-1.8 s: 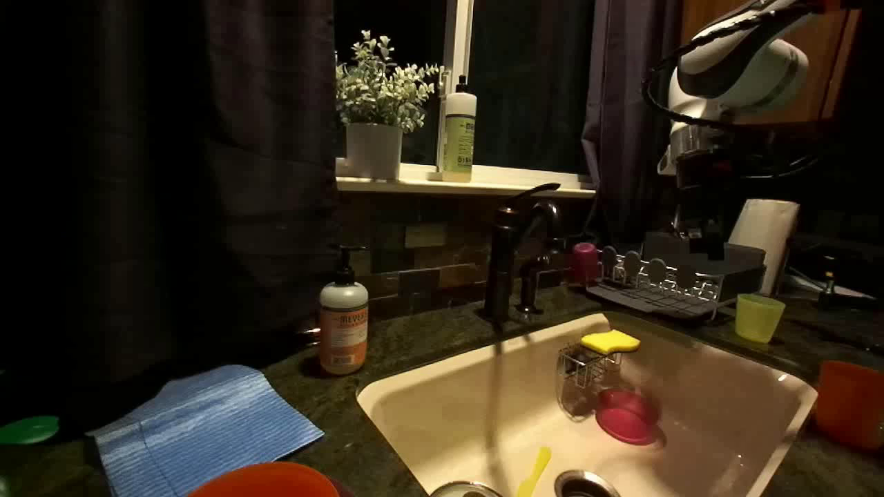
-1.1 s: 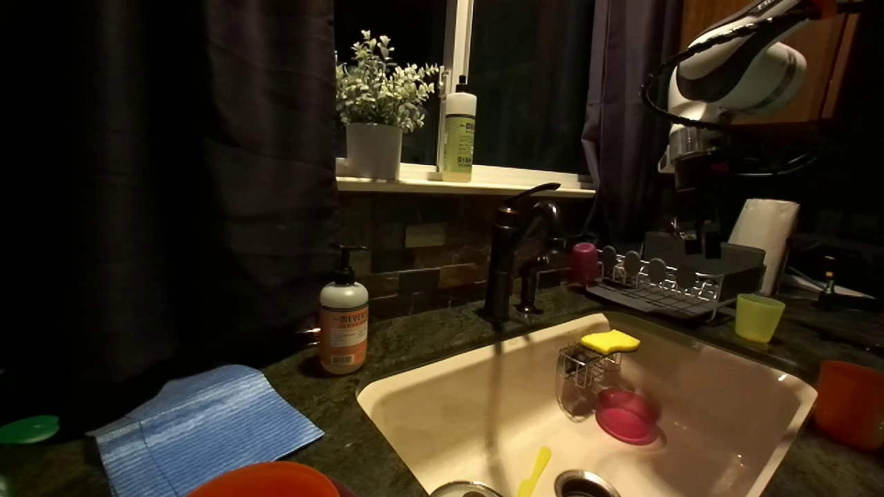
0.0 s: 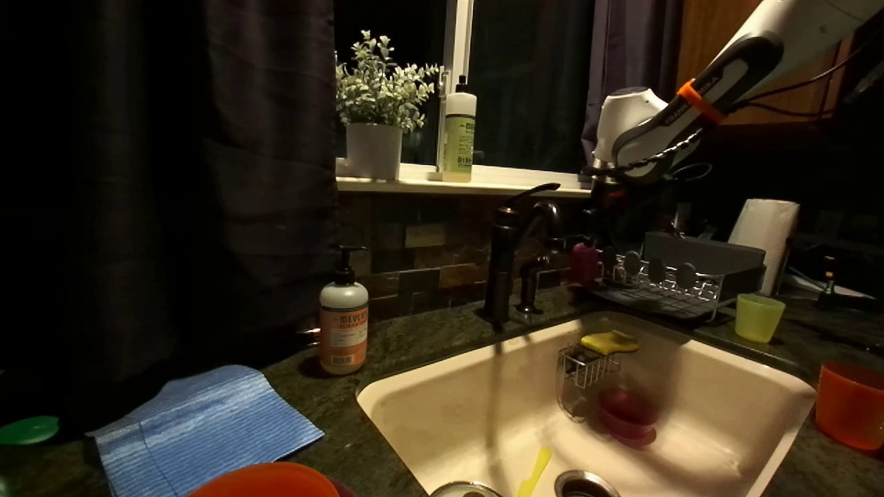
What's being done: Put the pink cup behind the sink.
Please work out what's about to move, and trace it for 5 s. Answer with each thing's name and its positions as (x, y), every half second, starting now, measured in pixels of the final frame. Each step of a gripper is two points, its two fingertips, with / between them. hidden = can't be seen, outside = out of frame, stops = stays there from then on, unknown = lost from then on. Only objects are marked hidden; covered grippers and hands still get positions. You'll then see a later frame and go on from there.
pink cup: (584, 264) (584, 264) (584, 264) (584, 264) (584, 264) (584, 263) (584, 251) (584, 229) (590, 210) (588, 187) (584, 174)
black robot gripper: (594, 253)/(622, 257) (580, 255)/(606, 259) (573, 262)/(599, 266) (571, 263)/(598, 267) (572, 264)/(596, 268) (574, 264)/(595, 266) (574, 251)/(594, 253) (574, 229)/(595, 232) (577, 209)/(600, 212) (576, 185)/(599, 187) (569, 173)/(594, 173)

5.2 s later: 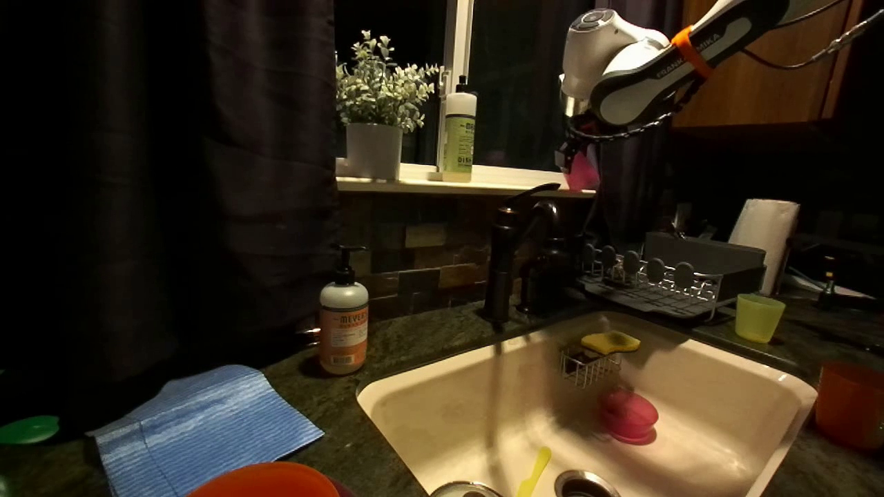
pink cup: (581, 171) (572, 171) (558, 168) (549, 171) stops
black robot gripper: (566, 171)/(591, 170) (559, 171)/(580, 167) (548, 173)/(565, 167) (543, 181)/(556, 171) (540, 181)/(552, 169) (542, 161)/(559, 155) (548, 146)/(576, 149) (550, 138)/(582, 147) (548, 136)/(581, 150) (544, 138)/(578, 157) (542, 143)/(575, 163)

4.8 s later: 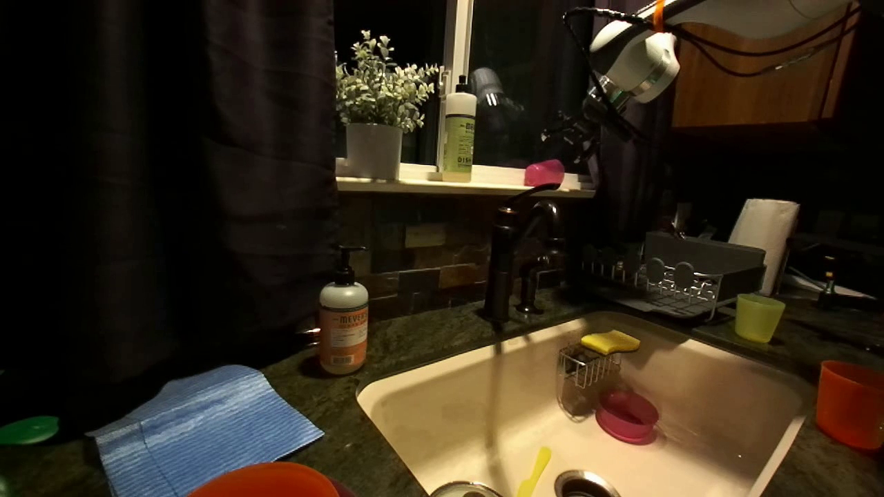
pink cup: (544, 174) (545, 173) (551, 172) (556, 169) (564, 164) (593, 164) (628, 179) (626, 218) (607, 244) (590, 262) (582, 270)
black robot gripper: (541, 139)/(576, 162) (543, 149)/(573, 165) (546, 158)/(570, 168) (548, 161)/(569, 168) (554, 158)/(574, 164) (582, 159)/(602, 164) (615, 175)/(638, 178) (612, 217)/(637, 218) (596, 241)/(617, 244) (582, 259)/(600, 262) (575, 267)/(592, 269)

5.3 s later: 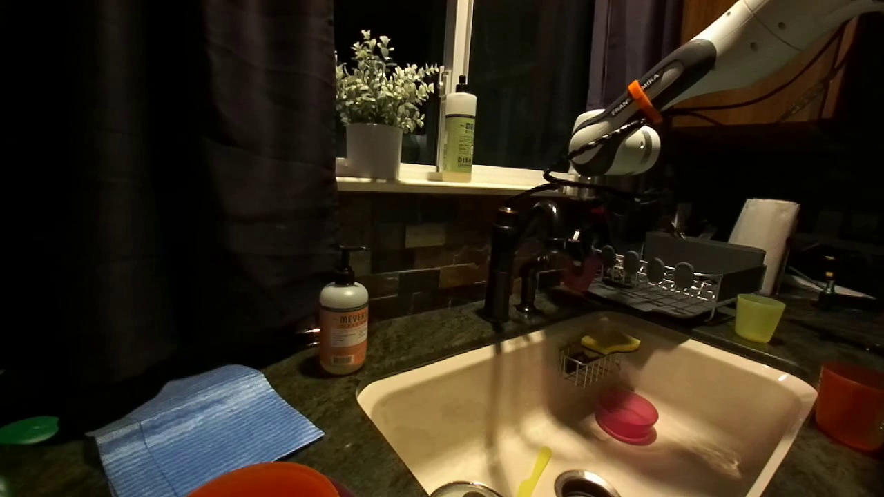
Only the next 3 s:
pink cup: (580, 273) (574, 278) (564, 284) stops
black robot gripper: (575, 271)/(590, 272) (568, 276)/(584, 276) (552, 277)/(575, 280) (550, 265)/(579, 269) (552, 236)/(581, 240) (563, 209)/(595, 213) (569, 193)/(604, 196)

